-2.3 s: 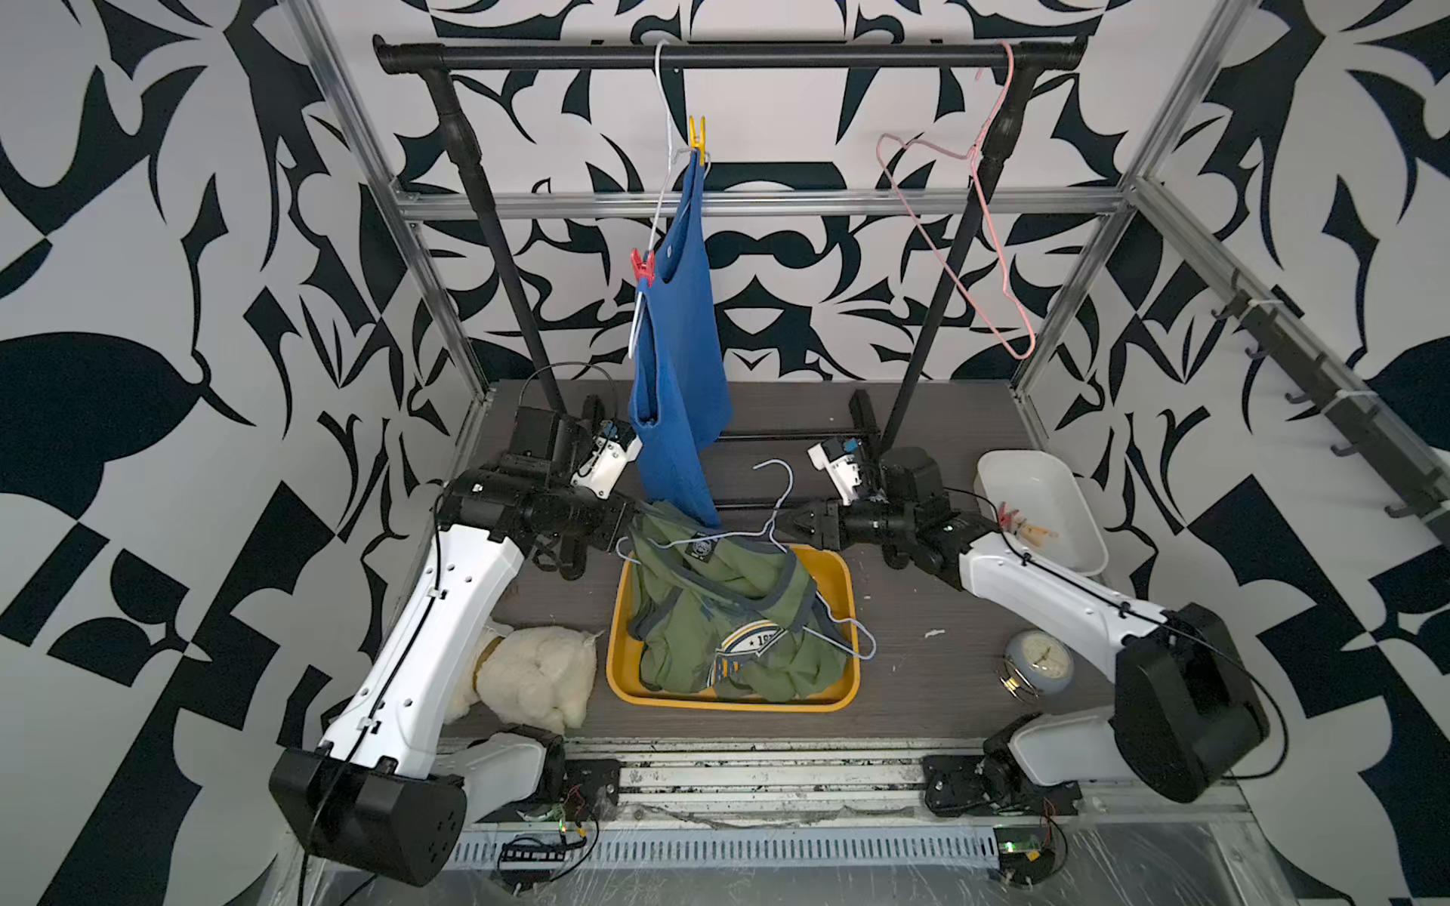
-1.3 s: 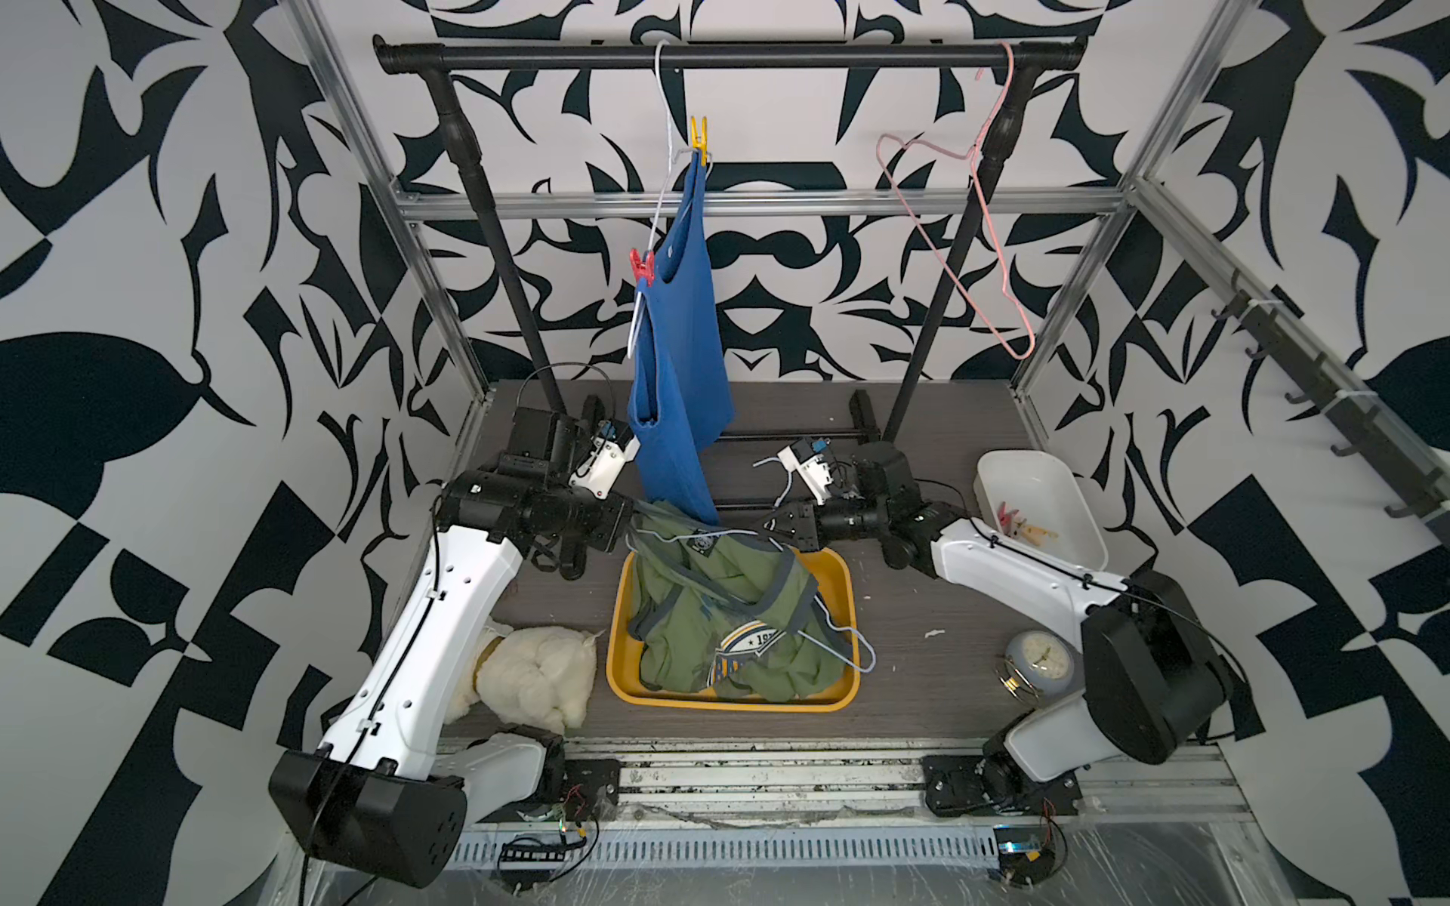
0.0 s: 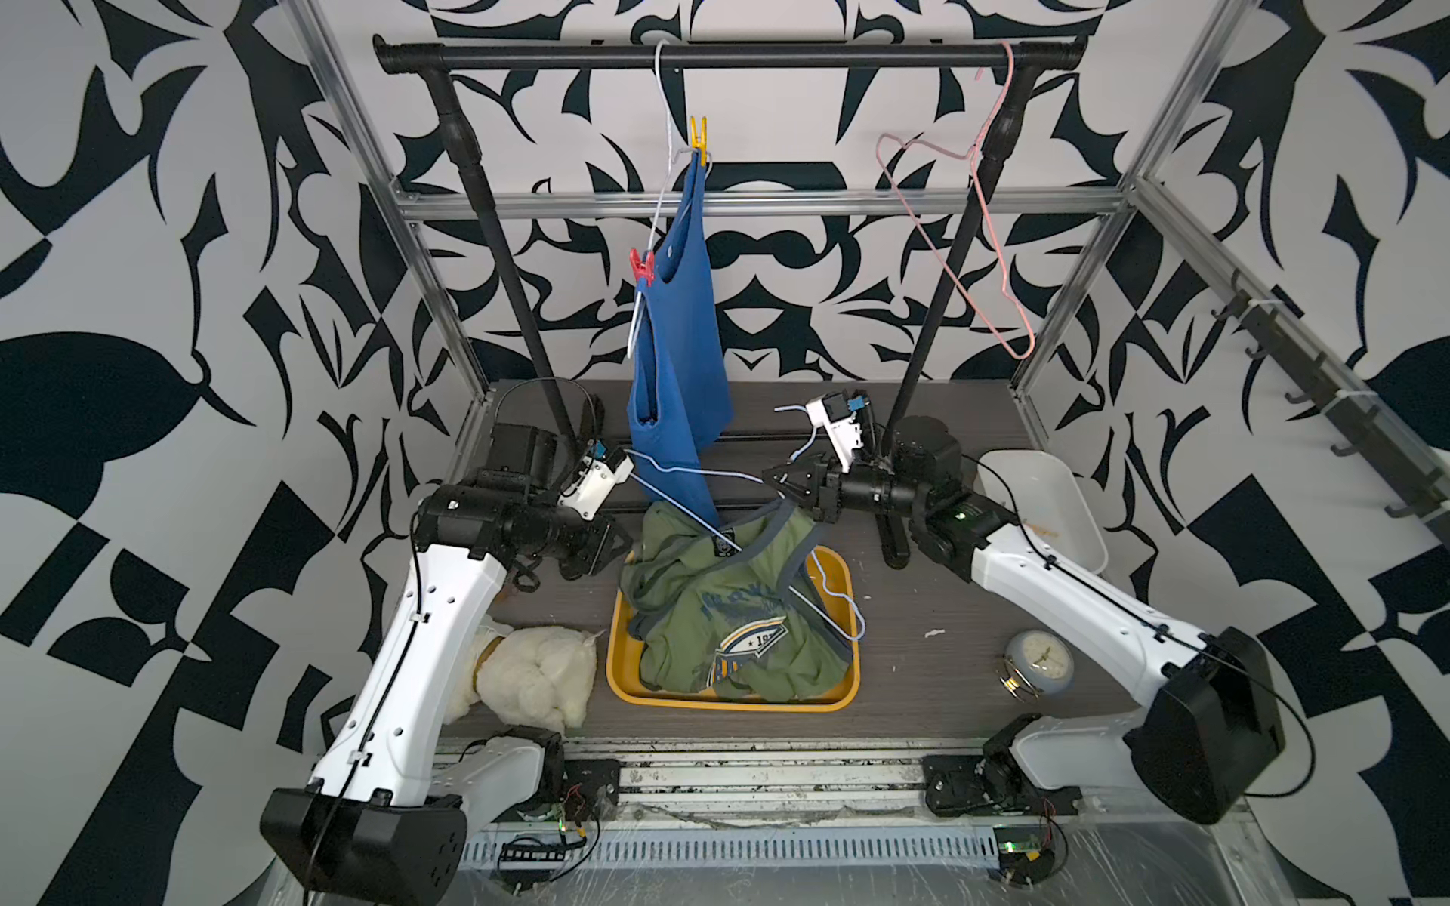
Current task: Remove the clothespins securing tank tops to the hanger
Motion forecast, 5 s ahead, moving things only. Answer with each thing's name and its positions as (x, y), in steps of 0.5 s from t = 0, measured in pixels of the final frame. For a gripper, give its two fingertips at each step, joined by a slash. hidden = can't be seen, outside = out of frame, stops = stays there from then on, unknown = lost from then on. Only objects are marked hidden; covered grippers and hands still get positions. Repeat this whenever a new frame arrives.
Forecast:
light blue wire hanger: (754, 519) (733, 525) (713, 522) (687, 524) (667, 526) (652, 524) (635, 520) (625, 510) stops
left gripper: (632, 535)/(614, 562) (634, 523)/(616, 547) (636, 517)/(615, 541) (638, 510)/(617, 535) (647, 511)/(631, 533) (642, 513)/(631, 529) (618, 511)/(610, 522) (596, 505)/(589, 516) stops
right gripper: (761, 473)/(766, 482) (737, 478)/(740, 489) (706, 475)/(709, 486) (683, 479)/(687, 491) (671, 482)/(675, 493) (666, 481)/(671, 495) (677, 476)/(681, 495) (722, 487)/(729, 510) (741, 528)/(750, 547) (759, 566)/(771, 582) (775, 566)/(784, 578)

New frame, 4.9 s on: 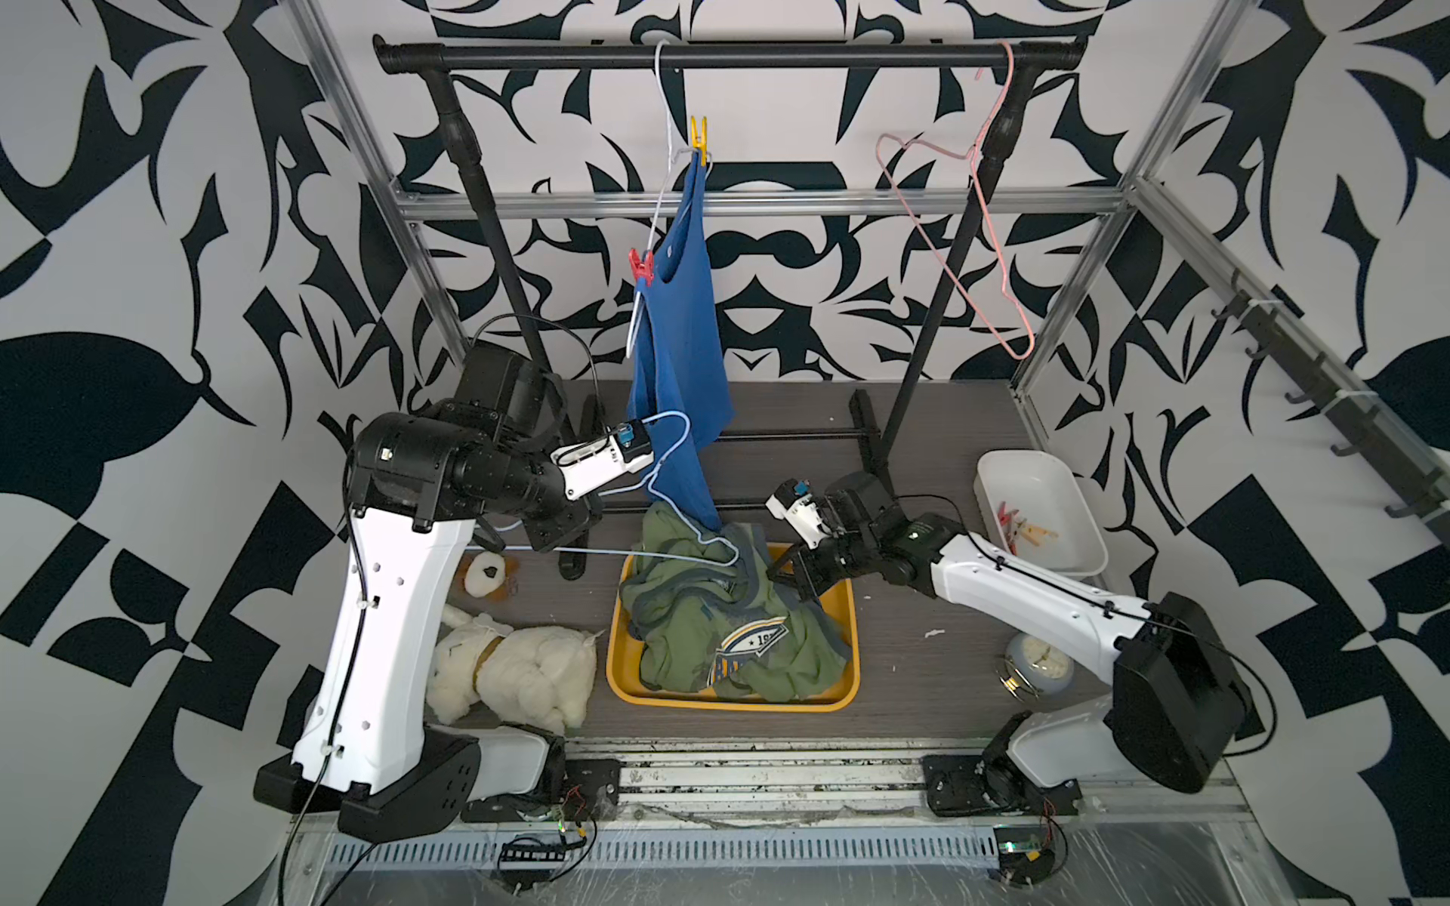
light blue wire hanger: (621, 512) (630, 510) (675, 501) (688, 488) (699, 478) (709, 469) (732, 461) (771, 458) (830, 458) (875, 365) (875, 220)
left gripper: (605, 503)/(598, 514) (605, 503)/(598, 514) (650, 492)/(646, 503) (666, 481)/(662, 492) (677, 474)/(672, 486) (685, 469)/(680, 482) (686, 442)/(677, 465) (673, 387)/(655, 423) (636, 305)/(627, 353) (575, 289)/(566, 345) (570, 369)/(565, 411)
right gripper: (766, 569)/(775, 580) (800, 559)/(809, 573) (845, 496)/(847, 514) (849, 525)/(851, 539) (846, 538)/(849, 551) (841, 547)/(845, 558) (851, 552)/(856, 563) (878, 556)/(883, 568) (927, 559)/(933, 570) (942, 489)/(948, 500) (907, 366)/(911, 378)

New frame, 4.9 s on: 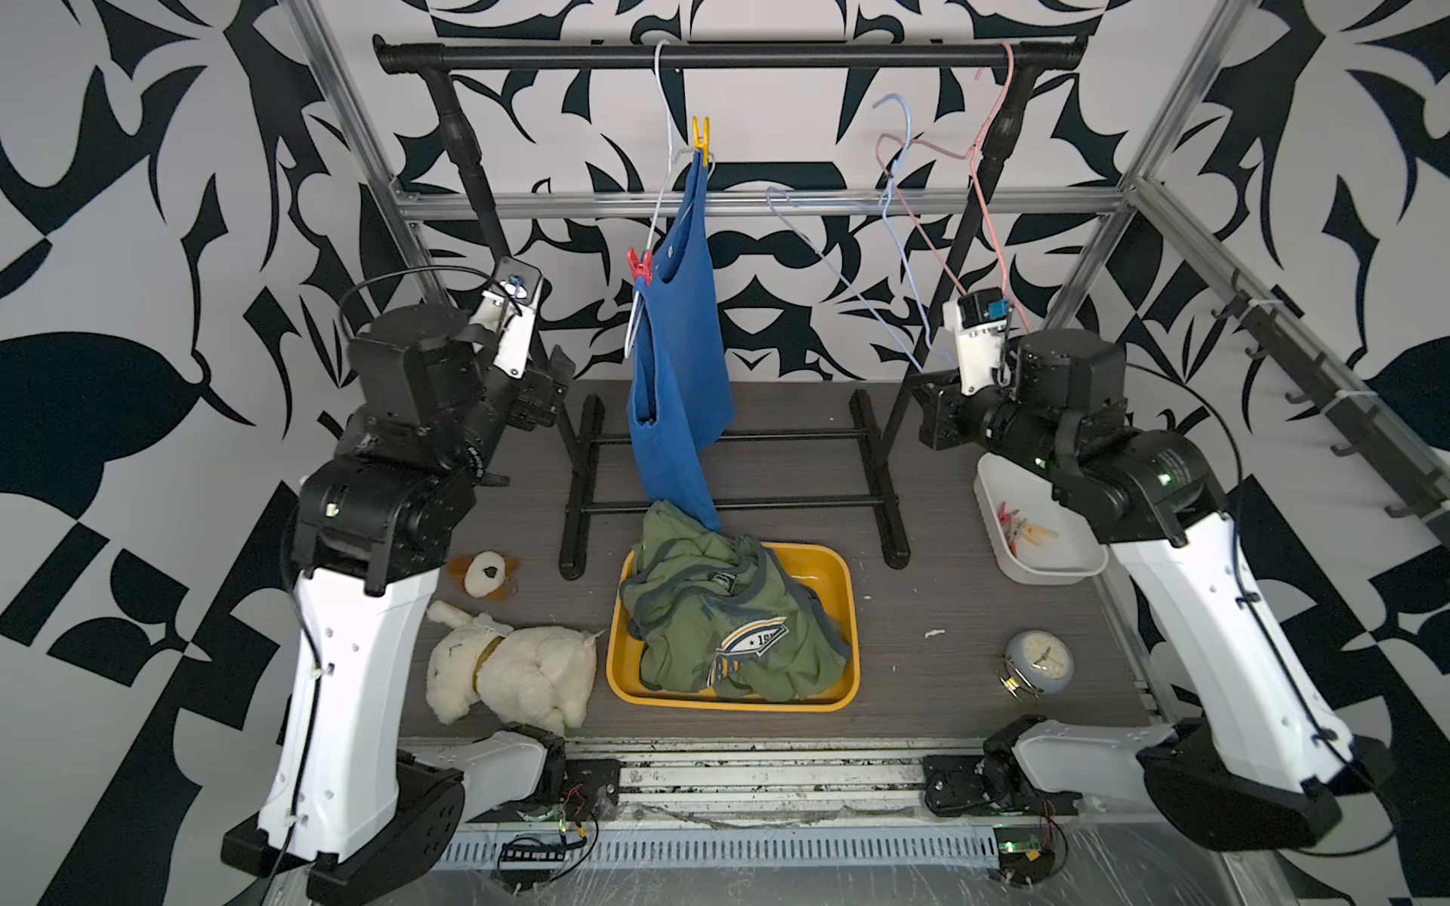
light blue wire hanger: (872, 245) (873, 187) (862, 185) (850, 184) (858, 196) (848, 186) stops
red clothespin: (639, 267) (639, 267) (639, 267) (639, 267) (639, 267) (683, 269) (770, 240) (770, 238) (766, 241) stops
yellow clothespin: (700, 138) (701, 138) (700, 138) (698, 138) (698, 138) (679, 136) (584, 159) (581, 159) (588, 156) stops
left gripper: (564, 349)/(560, 401) (581, 387)/(576, 415) (588, 370)/(583, 400) (595, 352)/(589, 384) (621, 332)/(614, 360) (672, 322)/(661, 356) (721, 331)/(702, 365) (683, 331)/(664, 370) (664, 336)/(645, 377) (665, 343)/(645, 383) (668, 349)/(648, 387)
right gripper: (911, 383)/(915, 394) (896, 341)/(901, 354) (886, 335)/(890, 350) (875, 329)/(880, 347) (919, 367)/(928, 402) (857, 350)/(876, 393) (782, 337)/(816, 381) (761, 282)/(780, 322) (749, 263)/(763, 296) (739, 273)/(754, 301) (730, 291)/(742, 312)

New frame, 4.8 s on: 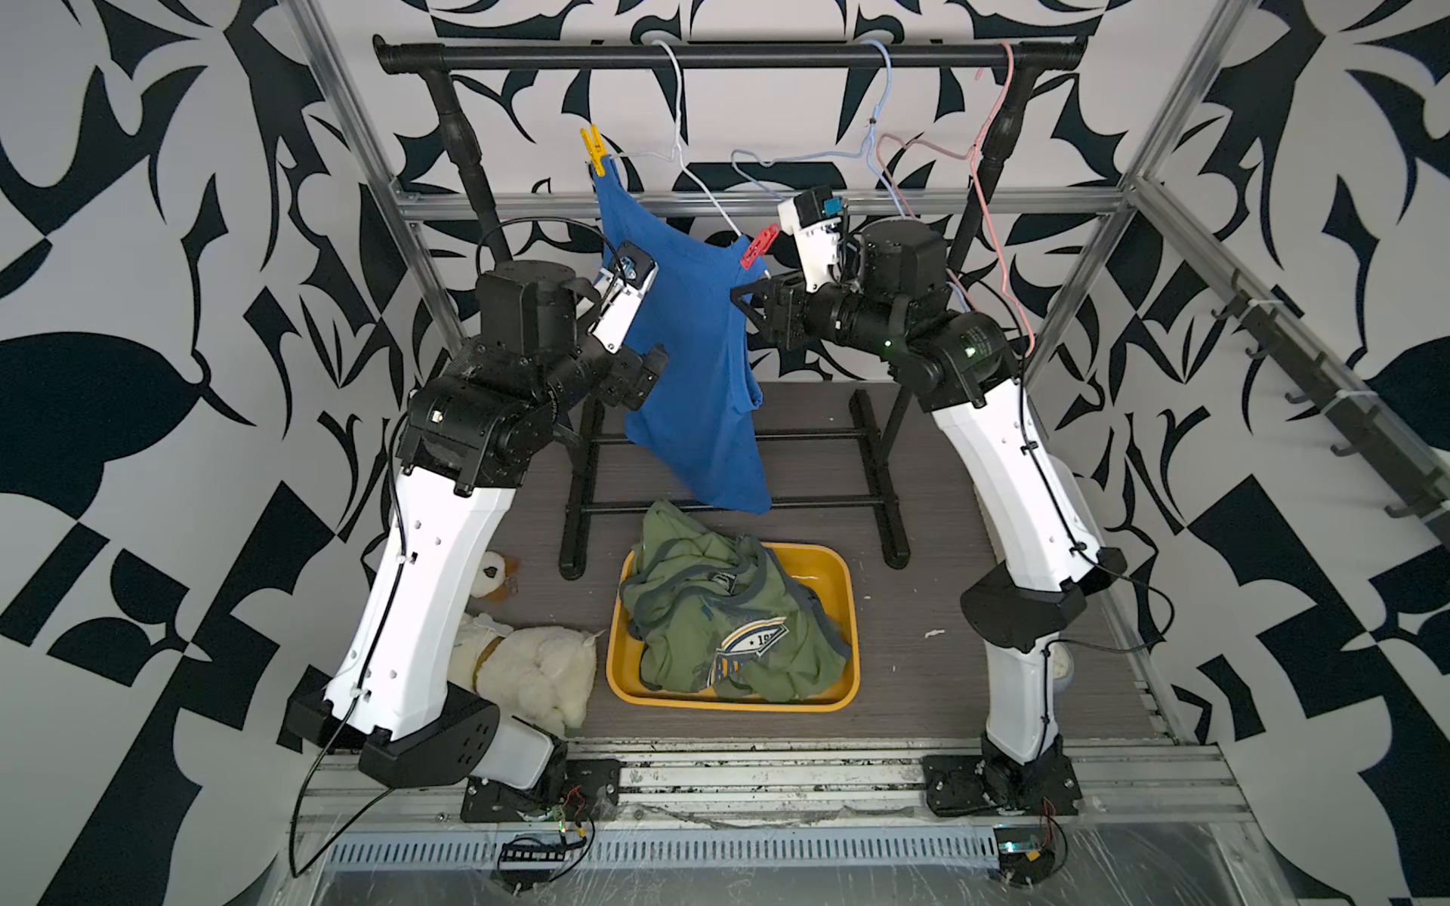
blue tank top: (691, 349) (690, 349) (688, 345) (683, 331) (676, 318) (679, 302) (727, 328) (736, 365) (749, 357) (794, 349) (816, 396)
white wire hanger: (684, 197) (684, 197) (683, 193) (679, 178) (674, 160) (684, 138) (715, 150) (718, 193) (738, 180) (800, 148) (822, 179)
red clothespin: (759, 247) (758, 247) (756, 242) (753, 226) (754, 212) (765, 190) (811, 164) (809, 190) (840, 179) (951, 150) (999, 183)
yellow clothespin: (594, 149) (592, 149) (591, 145) (588, 129) (578, 109) (583, 92) (601, 135) (612, 200) (616, 185) (631, 132) (630, 167)
left gripper: (668, 349)/(648, 387) (667, 349)/(647, 387) (661, 348)/(642, 387) (645, 344)/(629, 384) (643, 338)/(628, 381) (631, 323)/(615, 370) (615, 307)/(601, 363) (613, 308)/(600, 364) (609, 306)/(596, 363) (608, 367)/(584, 421) (594, 435)/(544, 503)
right gripper: (729, 290)/(743, 313) (731, 294)/(741, 311) (731, 292)/(738, 305) (729, 276)/(736, 288) (728, 263)/(734, 275) (735, 248)/(741, 259) (789, 241)/(796, 252) (797, 267)/(804, 279) (825, 265)/(832, 276) (909, 259)/(916, 273) (949, 299)/(958, 315)

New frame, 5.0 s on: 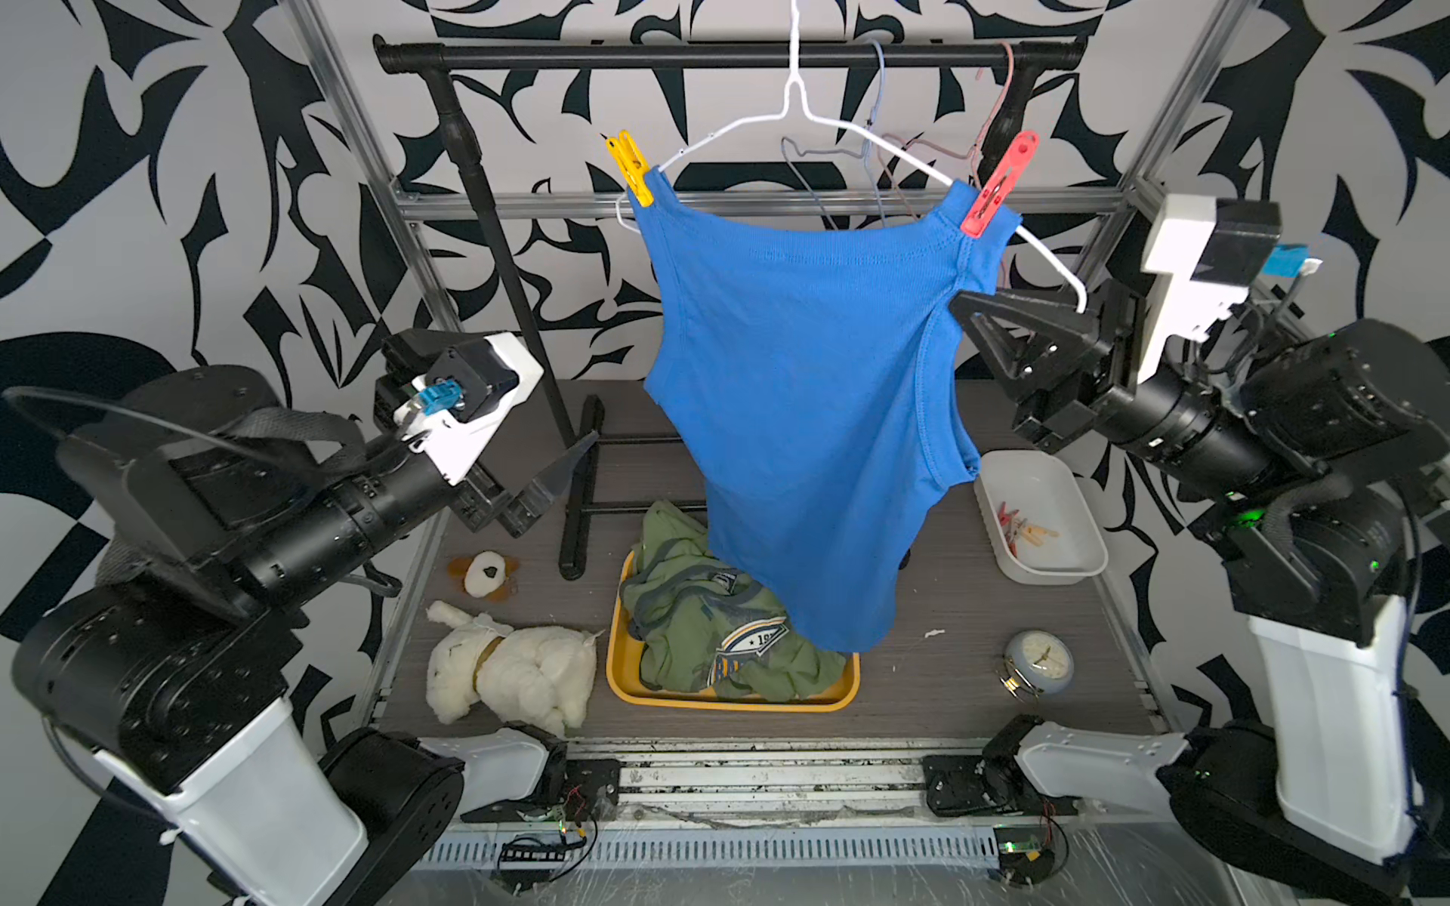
blue tank top: (816, 396) (773, 428) (750, 439) (726, 469) (708, 484) (697, 491) (687, 504) (682, 524) (682, 542) stops
white wire hanger: (822, 179) (761, 236) (734, 270) (694, 320) (672, 348) (666, 361) (650, 387) (642, 416) (638, 450) (640, 459) (644, 461)
red clothespin: (999, 183) (913, 233) (879, 265) (819, 297) (790, 317) (781, 330) (763, 349) (761, 384) (758, 423) (763, 429) (771, 429)
yellow clothespin: (630, 168) (589, 247) (564, 285) hidden (521, 401) (518, 409) (506, 437) (503, 467) (496, 492) (498, 499) (504, 503)
left gripper: (594, 435)/(544, 503) (587, 376)/(541, 453) (571, 337)/(528, 417) (618, 339)/(580, 401) (641, 338)/(605, 390) (637, 336)/(607, 375) (618, 359)/(602, 384) (621, 400)/(608, 419) (629, 437)/(615, 453) (637, 443)/(623, 459) (644, 442)/(631, 458)
right gripper: (949, 299)/(958, 315) (888, 335)/(895, 349) (861, 358)/(866, 369) (816, 381)/(820, 392) (793, 396)/(798, 406) (785, 406)/(790, 415) (770, 410)/(774, 419) (768, 439)/(774, 452) (813, 412)/(809, 445) (802, 404)/(800, 438) (784, 401)/(785, 433)

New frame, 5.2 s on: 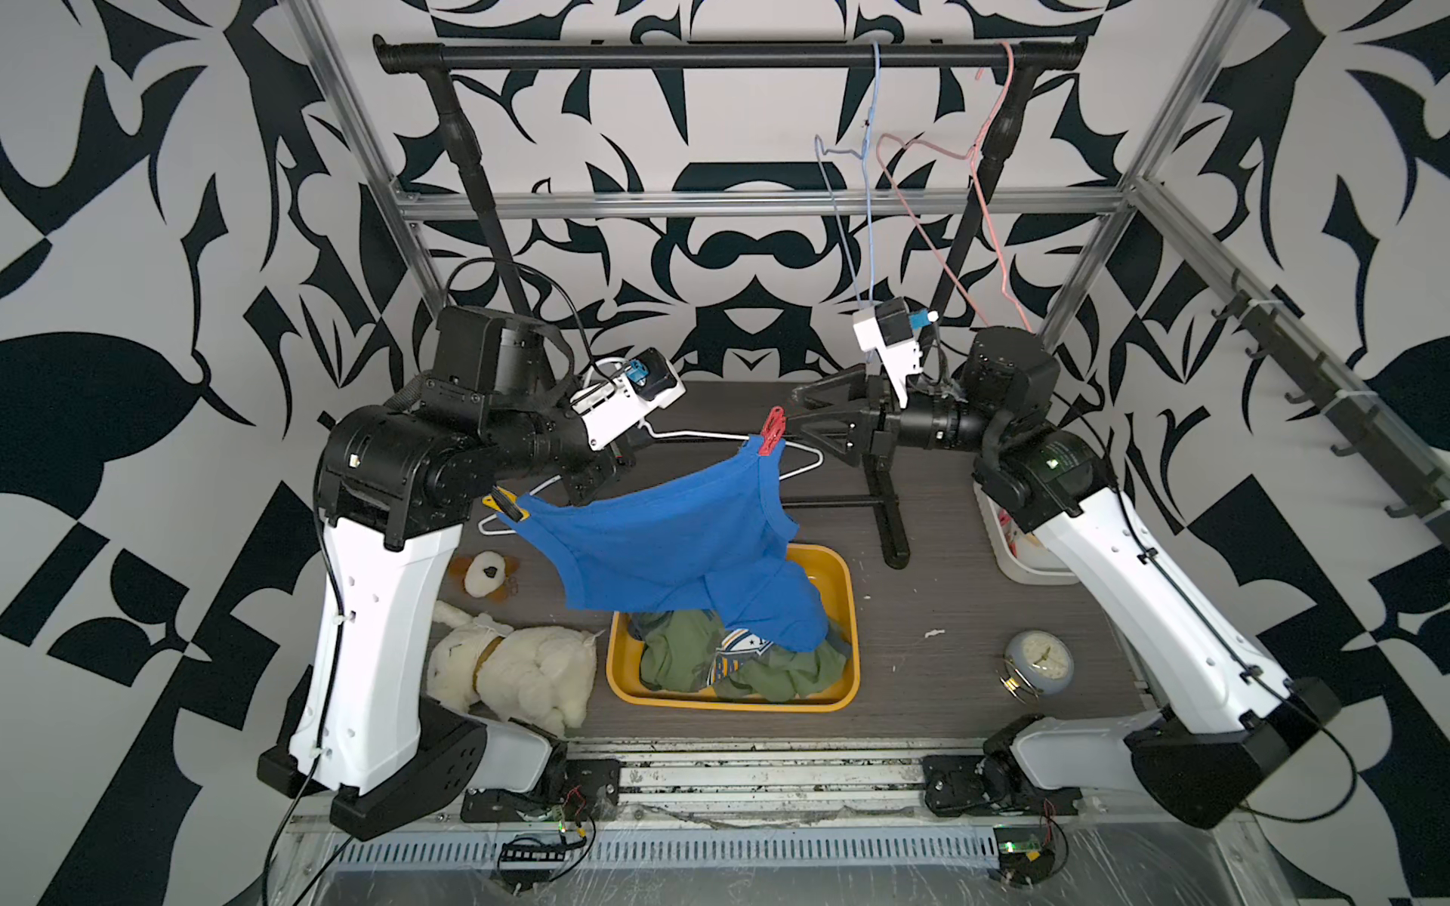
blue tank top: (686, 546) (689, 557) (700, 562) (705, 564) (707, 564) (706, 566) (702, 566) (698, 566) (707, 567) (717, 568) (725, 569)
white wire hanger: (646, 462) (652, 471) (668, 480) (673, 480) (676, 481) (677, 485) (674, 486) (671, 487) (683, 489) (695, 491) (705, 492)
red clothespin: (773, 430) (782, 446) (793, 455) (795, 455) (798, 459) (803, 463) (817, 447) (831, 430) (907, 467) (982, 504) (1011, 523)
yellow clothespin: (505, 503) (512, 514) (523, 523) (528, 521) (528, 521) (530, 523) (528, 522) (526, 521) (540, 517) (554, 513) (566, 516)
left gripper: (646, 444)/(632, 460) (650, 451)/(637, 467) (661, 455)/(648, 469) (666, 455)/(652, 469) (668, 456)/(655, 469) (669, 458)/(655, 471) (671, 459)/(657, 472) (673, 460)/(659, 473) (683, 461)/(670, 474) (694, 462)/(680, 475) (705, 462)/(691, 476)
right gripper: (793, 392)/(793, 428) (804, 399)/(807, 428) (800, 410)/(802, 439) (797, 414)/(800, 442) (793, 427)/(796, 446) (796, 430)/(801, 443) (813, 415)/(819, 429) (829, 401)/(836, 414) (905, 438)/(913, 449) (980, 475)/(991, 484) (1004, 485)/(1022, 498)

